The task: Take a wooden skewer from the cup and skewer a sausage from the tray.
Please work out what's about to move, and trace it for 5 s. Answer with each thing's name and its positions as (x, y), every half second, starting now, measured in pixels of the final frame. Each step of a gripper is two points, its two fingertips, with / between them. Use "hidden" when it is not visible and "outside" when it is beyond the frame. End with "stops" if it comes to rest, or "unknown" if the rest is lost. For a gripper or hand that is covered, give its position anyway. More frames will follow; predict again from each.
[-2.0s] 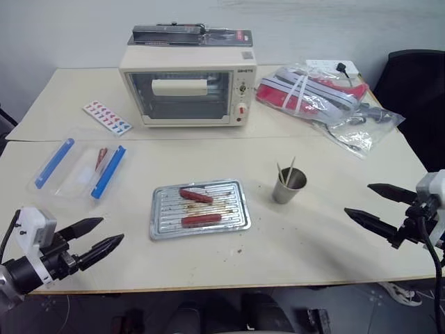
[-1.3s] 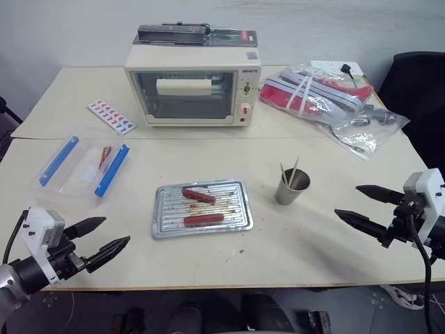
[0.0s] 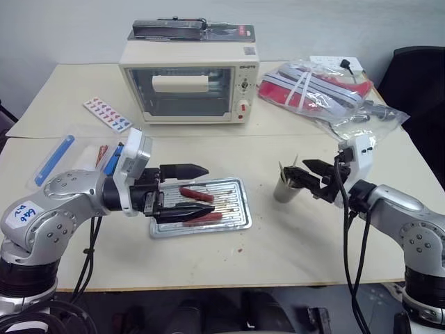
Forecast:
wooden skewer: (289, 177) (289, 177) (289, 176) (299, 125) (261, 128) (261, 126) (260, 125) (259, 123) (259, 121) (249, 121) (196, 131)
left gripper: (209, 172)/(215, 207) (211, 175)/(218, 211) (211, 174)/(217, 209) (206, 166)/(217, 198) (231, 136)/(250, 162) (241, 130)/(259, 150) (252, 124)/(268, 138) (251, 122)/(263, 131) (254, 119)/(264, 126) (245, 121)/(249, 124) (186, 136)/(188, 141)
right gripper: (302, 161)/(283, 168) (296, 159)/(287, 163) (293, 159)/(289, 161) (314, 93)/(311, 96) (278, 97)/(276, 102) (279, 98)/(277, 102) (280, 98)/(278, 102) (279, 96)/(277, 101) (280, 95)/(278, 99) (278, 97)/(274, 103) (268, 114)/(255, 121)

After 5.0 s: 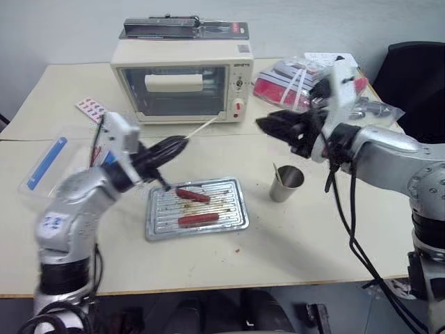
wooden skewer: (196, 131) (138, 186) (132, 195) (131, 197) (134, 192) (134, 188) (141, 186) (177, 184) (198, 184) stops
red sausage: (202, 219) (202, 219) (199, 220) (197, 220) (196, 219) (198, 219) (220, 209) (246, 196) (255, 190) stops
shorter red sausage: (196, 196) (196, 196) (193, 196) (190, 196) (188, 197) (187, 208) stops
left gripper: (186, 136)/(188, 141) (124, 188)/(126, 193) (116, 197)/(118, 202) (113, 198)/(116, 204) (115, 195)/(118, 200) (118, 189)/(120, 195) (129, 185)/(131, 191) (163, 181)/(164, 187) (183, 181)/(183, 186) stops
right gripper: (268, 114)/(255, 121) (217, 170)/(212, 198) (205, 190)/(201, 216) (198, 202)/(195, 225) (195, 212)/(193, 228) (197, 213)/(196, 224) (204, 202)/(202, 210) (240, 189)/(238, 200) (253, 184)/(251, 195) stops

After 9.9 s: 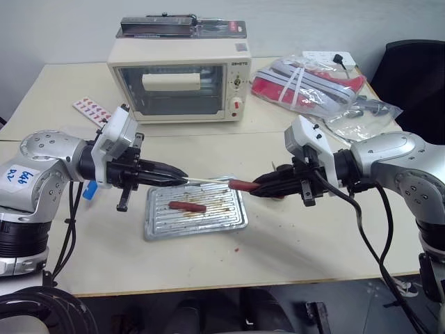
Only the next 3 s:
wooden skewer: (203, 180) (204, 182) (215, 191) (211, 185) (172, 158) (79, 154) (83, 166)
red sausage: (253, 187) (253, 189) (250, 193) (244, 186) (200, 147) (96, 137) (86, 151)
left gripper: (188, 175)/(188, 182) (189, 177)/(188, 183) (201, 184)/(200, 190) (196, 181)/(195, 186) (157, 161)/(160, 166) (69, 162)/(73, 164) (49, 160)/(64, 161)
right gripper: (252, 182)/(250, 193) (252, 182)/(250, 194) (248, 186)/(246, 199) (247, 180)/(248, 200) (246, 147)/(245, 180) (240, 131)/(237, 170) (241, 129)/(235, 167)

